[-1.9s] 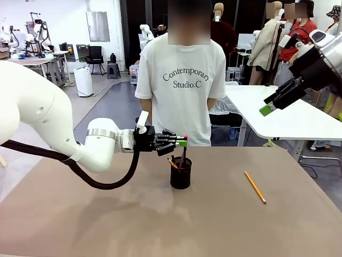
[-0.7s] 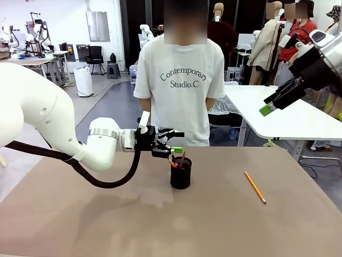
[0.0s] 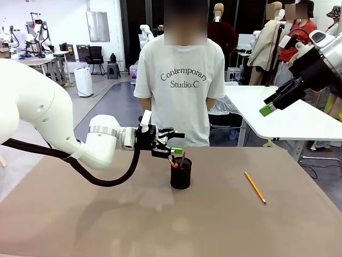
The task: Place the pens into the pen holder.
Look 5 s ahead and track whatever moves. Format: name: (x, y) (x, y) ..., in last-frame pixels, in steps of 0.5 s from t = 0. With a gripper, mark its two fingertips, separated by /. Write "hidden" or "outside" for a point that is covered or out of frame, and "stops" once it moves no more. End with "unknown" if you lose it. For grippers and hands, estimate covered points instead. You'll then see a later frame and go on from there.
robot's left gripper: (183, 151)/(185, 136) (176, 150)/(179, 135) (145, 141)/(152, 127) (116, 134)/(119, 121) (102, 132)/(100, 118) stops
robot's right gripper: (266, 104)/(262, 112) (266, 104)/(262, 112) (266, 104)/(262, 112) (266, 104)/(262, 112) (267, 104)/(262, 112) (267, 104)/(262, 112) (267, 104)/(262, 112) (267, 104)/(262, 112) (267, 104)/(262, 112) (267, 105)/(261, 112) (272, 123)/(259, 121)

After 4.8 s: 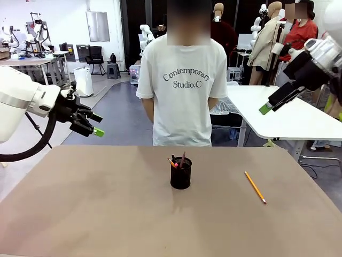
robot's right gripper: (273, 112)/(262, 113) (267, 138)/(252, 137) (265, 144)/(250, 144) (265, 148)/(245, 149) (269, 153)/(245, 156) (265, 154)/(241, 157) (263, 154)/(240, 157) (261, 167)/(239, 168) (265, 176)/(243, 175) (263, 177)/(241, 176) (262, 176)/(241, 175)

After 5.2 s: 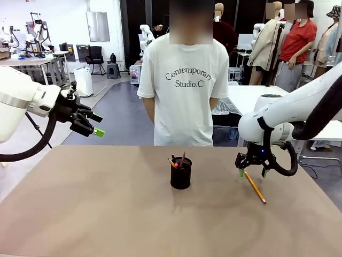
yellow pencil: (255, 187) (255, 187) (255, 187) (255, 187) (256, 187) (255, 186) (252, 183) (246, 169) (239, 154) (234, 142) (230, 133)
robot's right gripper: (262, 176)/(242, 175) (262, 176)/(242, 175) (260, 176)/(240, 175) (258, 176)/(242, 175) (253, 175)/(246, 175) (250, 175)/(248, 175) (245, 168)/(243, 168) (233, 140)/(232, 139) (232, 125)/(230, 125) (226, 123)/(225, 122) (225, 116)/(224, 116)

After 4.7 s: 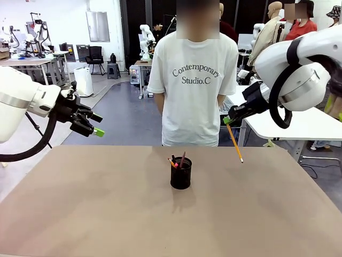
yellow pencil: (234, 141) (228, 128) (212, 95) (212, 97) (212, 98) (205, 102) (194, 112) (186, 123) (184, 134) (184, 146) (183, 162)
robot's right gripper: (226, 121)/(225, 121) (220, 108)/(219, 108) (206, 75)/(205, 76) (211, 76)/(210, 76) (211, 77)/(211, 77) (205, 83)/(205, 84) (194, 95)/(194, 96) (187, 106)/(187, 107) (185, 114)/(185, 115) (185, 125)/(185, 126) (186, 130)/(186, 131)

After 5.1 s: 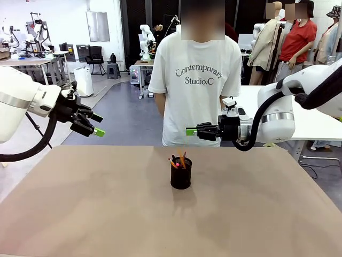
robot's right gripper: (186, 130)/(186, 132) (187, 128)/(189, 134) (189, 127)/(191, 134) (193, 129)/(196, 135) (213, 130)/(217, 134) (232, 122)/(235, 130) (244, 121)/(247, 131) (247, 117)/(251, 128) (243, 114)/(246, 126) stops

